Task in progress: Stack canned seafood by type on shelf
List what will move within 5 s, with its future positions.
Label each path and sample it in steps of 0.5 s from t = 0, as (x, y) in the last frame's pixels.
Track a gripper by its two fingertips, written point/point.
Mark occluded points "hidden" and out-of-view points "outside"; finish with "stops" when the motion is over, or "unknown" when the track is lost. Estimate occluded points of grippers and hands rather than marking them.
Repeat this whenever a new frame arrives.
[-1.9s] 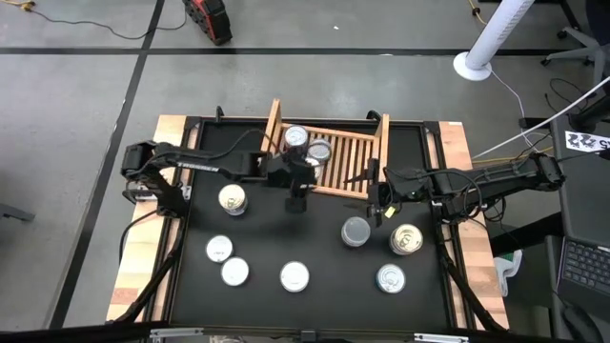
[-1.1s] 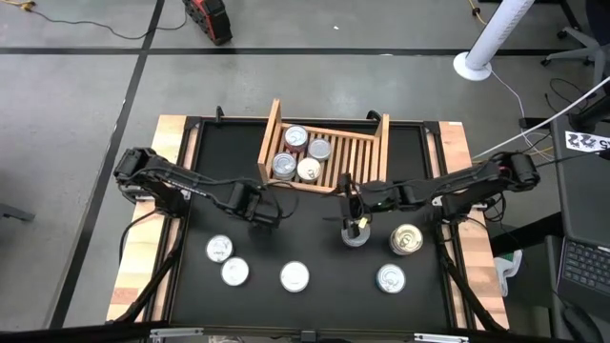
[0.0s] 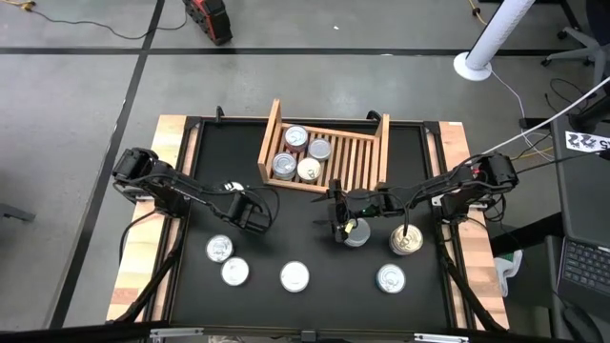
gold-lid pull-tab can: (234, 195) (234, 195) (235, 195) hidden (234, 196) (234, 196) (237, 196) (243, 197) (246, 198) stops
right gripper: (311, 201)/(313, 223) (311, 201)/(313, 223) (311, 201)/(313, 223) (311, 201)/(313, 223) (311, 201)/(313, 223) (311, 201)/(313, 223) (311, 201)/(313, 223) (310, 203)/(312, 225) (298, 206)/(302, 226) (284, 203)/(287, 224) (271, 197)/(272, 220)

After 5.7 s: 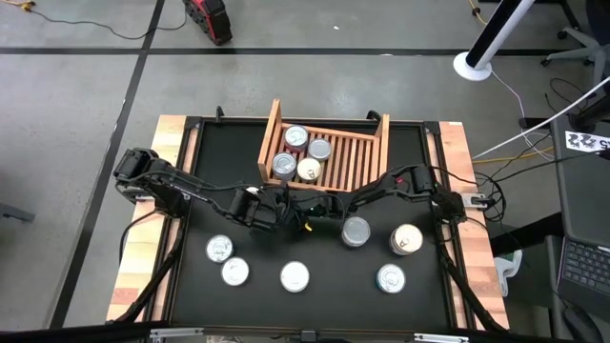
gold-lid pull-tab can: (250, 198) (250, 198) (251, 198) (254, 198) (255, 198) hidden (276, 187) (289, 181) (301, 175) (304, 167) (304, 164)
left gripper: (248, 191)/(239, 214) (248, 191)/(239, 214) (248, 191)/(239, 214) (248, 191)/(239, 214) (248, 191)/(239, 214) (248, 190)/(239, 216) (250, 187)/(241, 216) (254, 181)/(247, 211) (258, 176)/(252, 206) (261, 173)/(255, 203) (261, 172)/(255, 202)
right gripper: (253, 189)/(252, 214) (253, 189)/(252, 213) (253, 189)/(252, 212) (255, 188)/(253, 211) (259, 187)/(256, 210) (266, 184)/(262, 207) (277, 176)/(274, 200) (289, 169)/(286, 193) (301, 162)/(299, 187) (304, 155)/(302, 179) (303, 152)/(302, 176)

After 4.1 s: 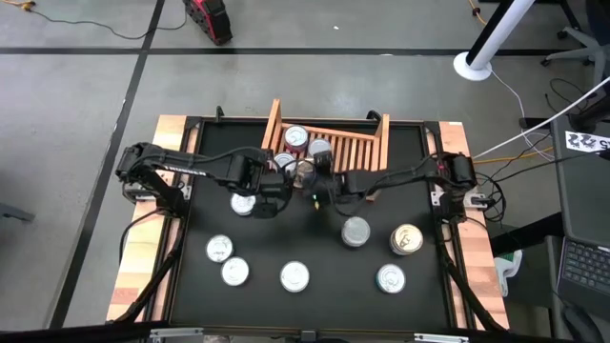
left gripper: (259, 175)/(254, 205) (261, 173)/(255, 202) (261, 172)/(255, 202) (261, 172)/(255, 202) (261, 172)/(255, 202) (261, 172)/(255, 202) (261, 172)/(255, 202) (263, 172)/(258, 202) (267, 173)/(261, 202) (280, 173)/(277, 200) (292, 174)/(293, 198)

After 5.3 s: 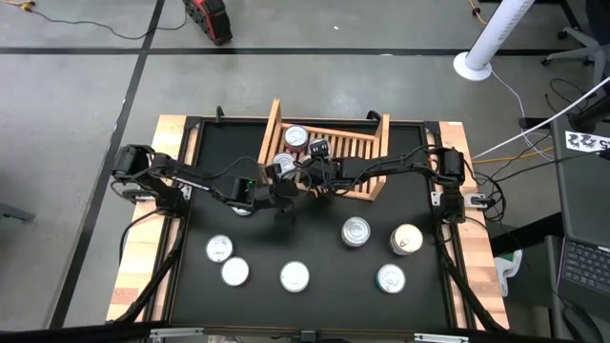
left gripper: (300, 174)/(302, 197) (304, 171)/(306, 192) (303, 171)/(305, 193) (286, 174)/(289, 196) (259, 179)/(259, 195) (249, 182)/(244, 194) (248, 182)/(239, 202) (247, 182)/(235, 207) stops

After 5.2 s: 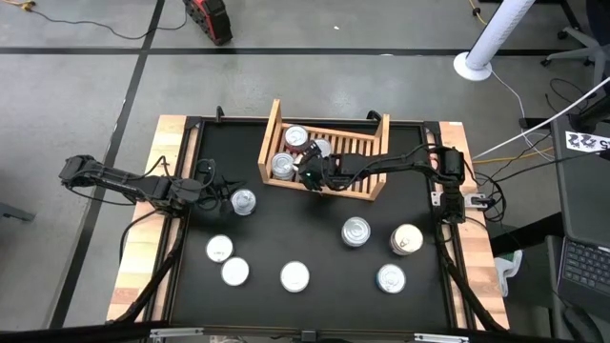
left gripper: (247, 182)/(235, 207) (247, 182)/(235, 207) (251, 183)/(242, 201) (255, 185)/(248, 195) (275, 192)/(270, 196) (320, 208)/(318, 213) (351, 222)/(349, 235) (349, 219)/(349, 236) (352, 219)/(348, 239) stops
right gripper: (302, 154)/(311, 177) (304, 152)/(314, 181) (317, 163)/(324, 191) (330, 174)/(334, 200) (346, 196)/(351, 220) (364, 224)/(375, 248) (372, 238)/(385, 260) (366, 239)/(380, 261) (358, 235)/(374, 256) (355, 232)/(370, 252) (356, 234)/(372, 246)

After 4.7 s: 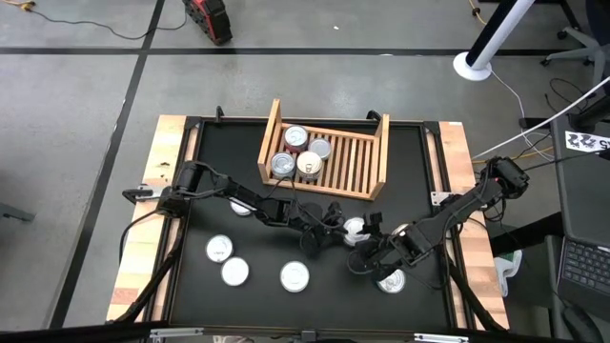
flat silver can: (356, 231) (353, 223) (353, 222) (353, 223) (356, 222) (362, 220) (379, 217) stops
right gripper: (356, 232)/(371, 251) (356, 235)/(372, 243) (360, 232)/(373, 239) (362, 229)/(373, 237) (363, 228)/(373, 235) (363, 228)/(374, 234) (372, 225)/(381, 231) (376, 223)/(384, 230) (374, 221)/(385, 229) (371, 220)/(386, 229) (368, 218)/(387, 228)

